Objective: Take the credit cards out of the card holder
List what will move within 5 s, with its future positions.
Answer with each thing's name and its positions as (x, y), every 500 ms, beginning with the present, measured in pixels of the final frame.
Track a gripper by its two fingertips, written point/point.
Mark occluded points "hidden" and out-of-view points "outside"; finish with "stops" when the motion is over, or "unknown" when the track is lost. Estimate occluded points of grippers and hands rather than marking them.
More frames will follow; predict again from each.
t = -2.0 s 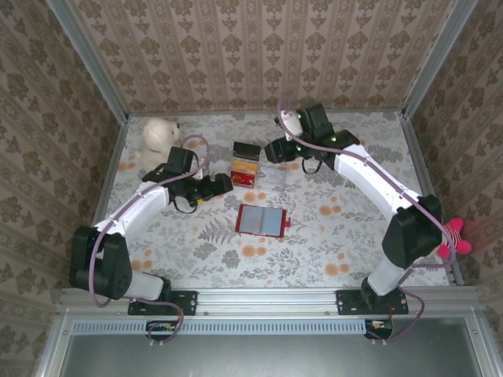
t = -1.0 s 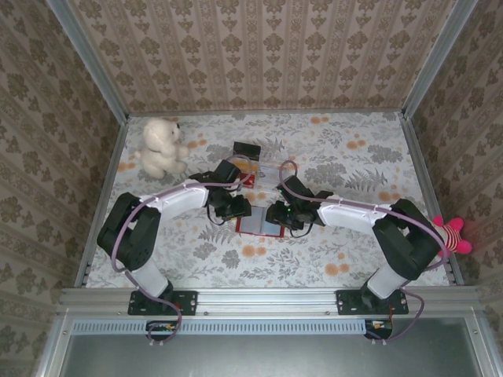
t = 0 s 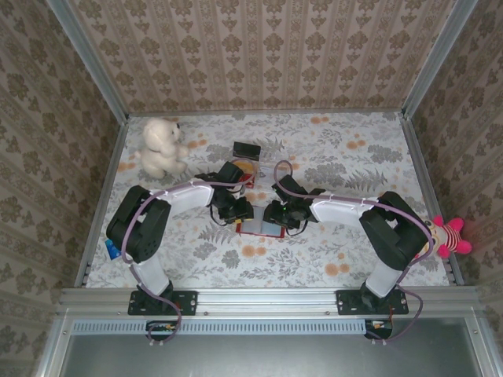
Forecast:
robot's left gripper: (243, 221)/(250, 219) (244, 220)/(249, 219) (243, 217)/(252, 216) (243, 221)/(253, 219) (244, 222)/(252, 220) (245, 222)/(254, 220) (242, 222)/(251, 220) (248, 221)/(254, 219) (252, 221)/(260, 219) (262, 219)/(270, 217) (275, 221)/(283, 219)
robot's right gripper: (267, 219)/(277, 222) (268, 219)/(277, 222) (268, 219)/(277, 222) (268, 219)/(277, 222) (268, 219)/(277, 222) (268, 219)/(277, 222) (268, 218)/(277, 222) (268, 218)/(278, 221) (270, 217)/(279, 220) (278, 205)/(287, 209) (291, 202)/(299, 206)

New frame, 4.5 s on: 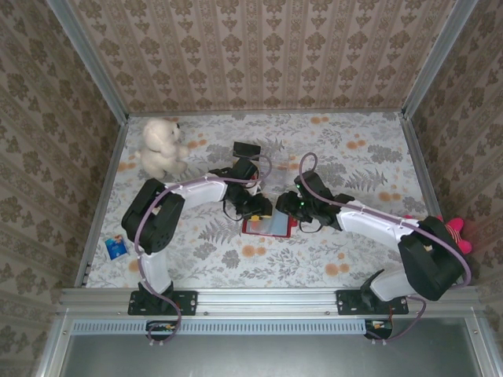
red credit card: (257, 219) (258, 219) (259, 220) (258, 220) (260, 220) (261, 220) (262, 220) (264, 220) (270, 219) (278, 220) (280, 221)
robot's left gripper: (262, 219)/(270, 217) (275, 221)/(283, 219) (279, 217)/(285, 216) (248, 216)/(259, 212) (248, 222)/(259, 219) (251, 221)/(261, 218) (252, 222)/(262, 219) (256, 221)/(264, 219) (269, 219)/(277, 217) (275, 216)/(282, 215) (266, 218)/(270, 216)
robot's right gripper: (279, 205)/(287, 209) (291, 202)/(299, 207) (292, 202)/(299, 207) (280, 211)/(288, 215) (273, 216)/(280, 220) (273, 218)/(281, 221) (272, 218)/(280, 221) (272, 218)/(279, 221) (284, 209)/(292, 213) (299, 201)/(306, 205) (283, 216)/(286, 217)

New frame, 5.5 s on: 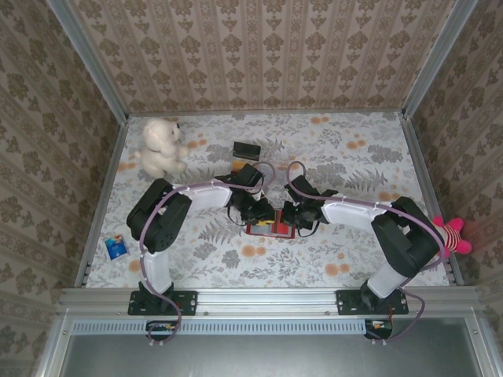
robot's left gripper: (269, 223)/(273, 222) (269, 223)/(272, 222) (268, 222)/(271, 221) (267, 220)/(269, 219) (267, 219)/(267, 219) (262, 219)/(262, 219) (266, 221)/(269, 219) (266, 221)/(269, 220) (267, 220)/(267, 220) stops

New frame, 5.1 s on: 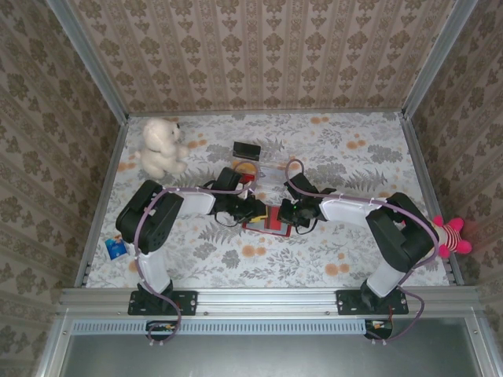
red card holder: (268, 219) (268, 219) (267, 219) (261, 219) (257, 220) stops
red credit card: (273, 218) (272, 218) (266, 217) (260, 217) (254, 218) (251, 218) (251, 217) (251, 217) (249, 215) (238, 205) (241, 189)
robot's left gripper: (263, 217)/(267, 215) (264, 216)/(264, 216) (257, 216)/(257, 215) (251, 214)/(251, 214) (247, 218)/(247, 218) (243, 216)/(243, 216) (243, 216)/(243, 216) (244, 215)/(247, 213) (246, 214)/(246, 214) (233, 202)/(233, 202) (239, 176)/(239, 176)
robot's right gripper: (280, 219)/(283, 220) (279, 219)/(282, 220) (280, 219)/(282, 220) (275, 209)/(278, 210) (265, 221)/(268, 222) (264, 218)/(267, 219) (256, 216)/(259, 216) (255, 219)/(258, 220) (256, 220)/(259, 220) (260, 209)/(266, 210) (249, 184)/(262, 192)

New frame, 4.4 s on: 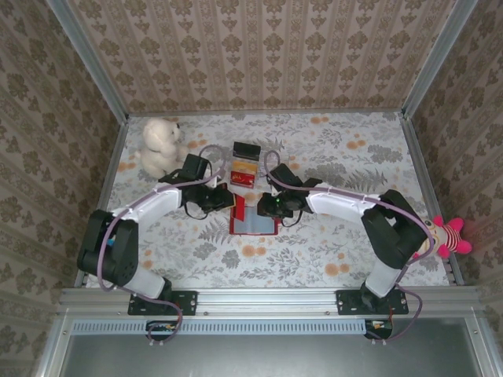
red credit card: (237, 207) (241, 191) (244, 176) (246, 167) (248, 165) (244, 159) (238, 167) (240, 172) (242, 175) stops
robot's left gripper: (234, 204)/(234, 204) (238, 179)/(238, 179) (241, 166)/(241, 166) (238, 167)/(238, 166) (213, 190)/(225, 175) (198, 200)/(216, 186) (197, 203)/(217, 190) (197, 203)/(217, 190) (194, 205)/(215, 192) (194, 207)/(214, 193) (206, 207)/(223, 199)
robot's right gripper: (260, 212)/(265, 213) (250, 188)/(264, 195) (242, 170)/(247, 176) (247, 172)/(247, 172) (254, 173)/(254, 173) (249, 163)/(249, 163) (245, 169)/(245, 169) (246, 173)/(247, 173) (248, 175)/(248, 175) (247, 174)/(248, 169) (254, 163)/(260, 158)

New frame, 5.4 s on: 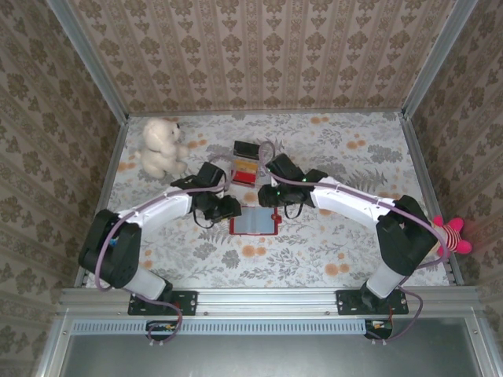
robot's left gripper: (230, 217)/(238, 214) (233, 224)/(241, 222) (238, 222)/(242, 221) (245, 222)/(250, 220) (244, 222)/(247, 221) (244, 222)/(247, 221) (244, 222)/(247, 221) (239, 221)/(246, 220) (191, 194)/(211, 186) (147, 192)/(175, 182) (140, 185)/(169, 179)
robot's right gripper: (262, 199)/(271, 198) (264, 220)/(273, 221) (267, 227)/(275, 227) (264, 226)/(272, 227) (271, 224)/(280, 224) (271, 227)/(274, 227) (263, 226)/(266, 226) (263, 221)/(267, 221) (293, 176)/(316, 175) (339, 168)/(370, 172) (344, 180)/(373, 181)

